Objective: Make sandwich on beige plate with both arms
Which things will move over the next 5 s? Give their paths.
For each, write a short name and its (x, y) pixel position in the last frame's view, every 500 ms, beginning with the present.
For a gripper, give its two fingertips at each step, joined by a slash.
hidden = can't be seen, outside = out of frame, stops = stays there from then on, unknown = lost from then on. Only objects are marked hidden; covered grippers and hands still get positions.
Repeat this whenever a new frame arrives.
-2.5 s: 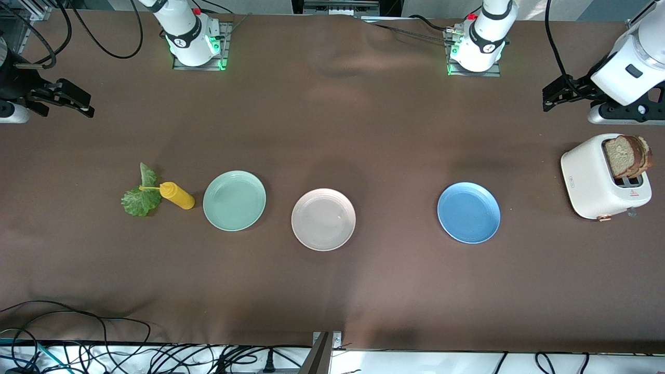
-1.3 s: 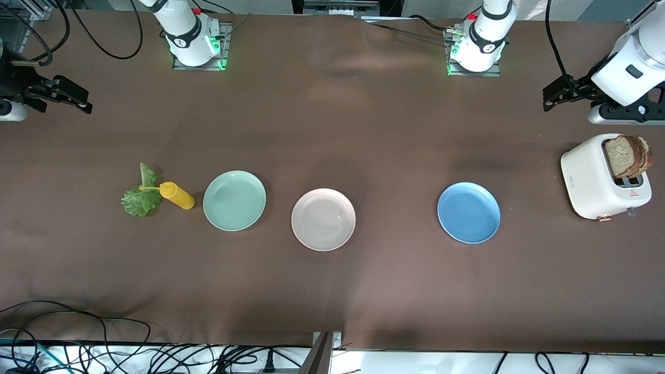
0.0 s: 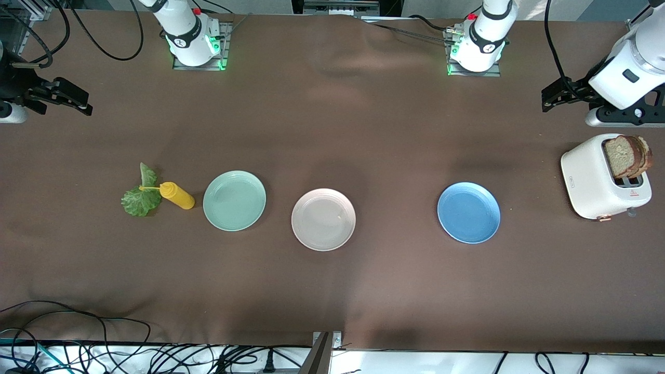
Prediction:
robot's left gripper: (545, 107)/(588, 108) (542, 110)/(586, 111) (538, 114)/(580, 115) (537, 114)/(579, 115) (536, 114)/(577, 115) (534, 114)/(575, 115) (534, 114)/(575, 115) (536, 113)/(577, 112) (536, 113)/(576, 111) (541, 114)/(581, 111) (567, 124)/(605, 120)
robot's right gripper: (46, 111)/(88, 112) (46, 110)/(88, 112) (46, 110)/(88, 112) (46, 110)/(88, 112) (46, 110)/(88, 112) (45, 110)/(88, 112) (45, 110)/(87, 112) (38, 109)/(80, 111) (33, 103)/(75, 106) stops

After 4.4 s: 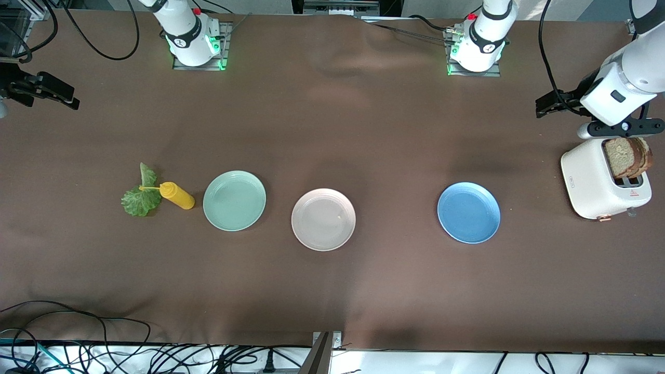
robot's left gripper: (538, 113)/(579, 111) (560, 121)/(599, 116) (593, 132)/(630, 128) (613, 138)/(648, 137) (607, 148)/(639, 148) (608, 148)/(640, 148) (609, 149)/(642, 149) (605, 153)/(637, 152) (602, 157)/(628, 157) (615, 157)/(620, 158) (627, 150)/(632, 150)

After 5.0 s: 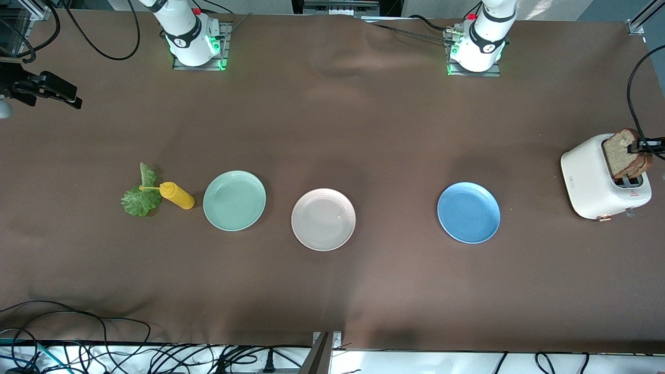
bread slice: (620, 153) (611, 152) (552, 164) (473, 187) (411, 211) (363, 225) (340, 226) (339, 223) stops
robot's left gripper: (630, 149)/(634, 149) (636, 142)/(640, 142) (568, 157)/(571, 157) (487, 182)/(489, 182) (420, 207)/(421, 206) (371, 219)/(373, 219) (346, 220)/(348, 219) (334, 214)/(335, 213) (330, 219)/(338, 213) (349, 235)/(360, 222) (359, 240)/(370, 227)

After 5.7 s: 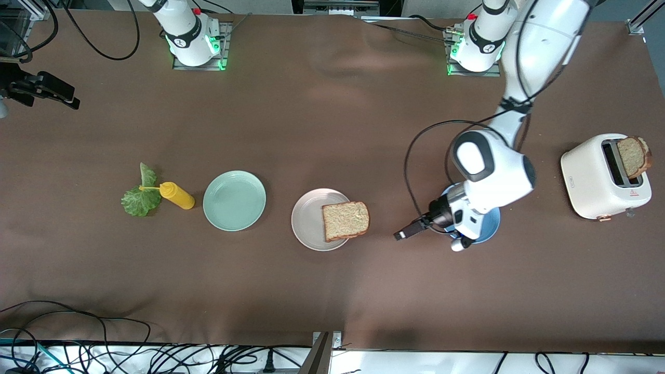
robot's left gripper: (394, 238)/(408, 228) (465, 210)/(491, 205) (502, 184)/(534, 180) (536, 173)/(569, 167) (543, 167)/(579, 161) (538, 160)/(576, 155) (552, 158)/(591, 152) (554, 153)/(592, 146) (553, 154)/(590, 147) (551, 155)/(589, 148) (548, 157)/(585, 150)
robot's right gripper: (34, 102)/(76, 105) (54, 112)/(95, 113) (55, 126)/(95, 124) (46, 150)/(82, 145) (63, 170)/(95, 165) (107, 180)/(133, 176) (123, 180)/(146, 177) (133, 179)/(154, 176) (145, 177)/(156, 176) (150, 176)/(150, 176) (146, 178)/(146, 178)

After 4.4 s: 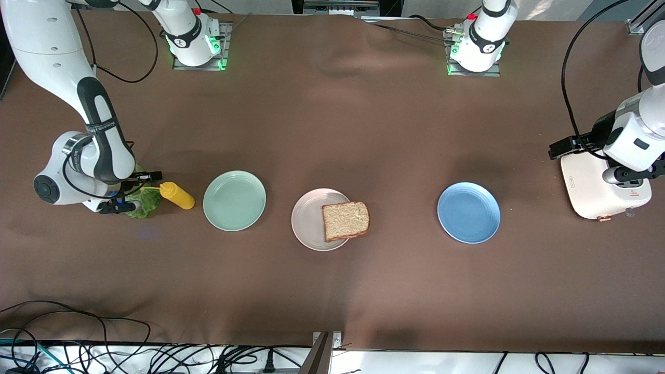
green lettuce leaf: (141, 194) (138, 198) (132, 200) (119, 198) (94, 191) (91, 197) (114, 207) (153, 210) (197, 209) (241, 208) (271, 210)
robot's left gripper: (551, 155)/(589, 148) (549, 156)/(587, 149) (547, 157)/(585, 151) (548, 158)/(585, 151) (551, 158)/(588, 151) (551, 158)/(588, 151) (552, 158)/(589, 151) (556, 159)/(593, 151) (557, 159)/(593, 151) (558, 159)/(595, 150) (567, 159)/(603, 150)
robot's right gripper: (150, 176)/(151, 176) (147, 177)/(147, 177) (141, 179)/(141, 179) (131, 176)/(131, 176) (103, 161)/(103, 161) (99, 172)/(99, 172) (118, 181)/(118, 181) (158, 182)/(158, 182) (191, 181)/(191, 181) (245, 182)/(245, 182) (309, 197)/(309, 197)

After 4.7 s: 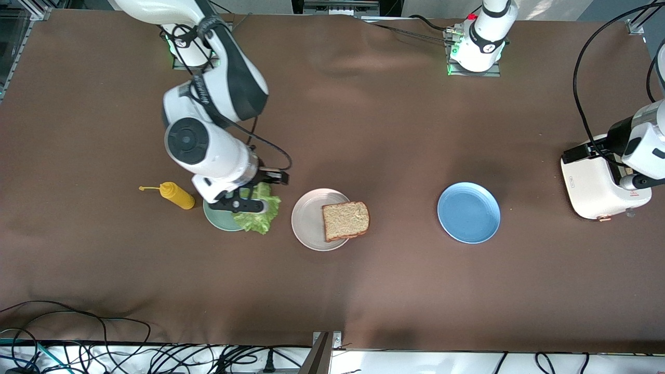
green lettuce leaf: (256, 208) (279, 211) (303, 213) (326, 216) (330, 216) stops
robot's right gripper: (269, 182)/(269, 182) (325, 206)/(325, 206) (343, 210)/(343, 210) (345, 206)/(352, 215) (345, 196)/(361, 216) (275, 192)/(302, 207) (188, 195)/(223, 198) (157, 185)/(194, 180) (136, 158)/(175, 151) (108, 153)/(144, 143) (96, 169)/(122, 149)

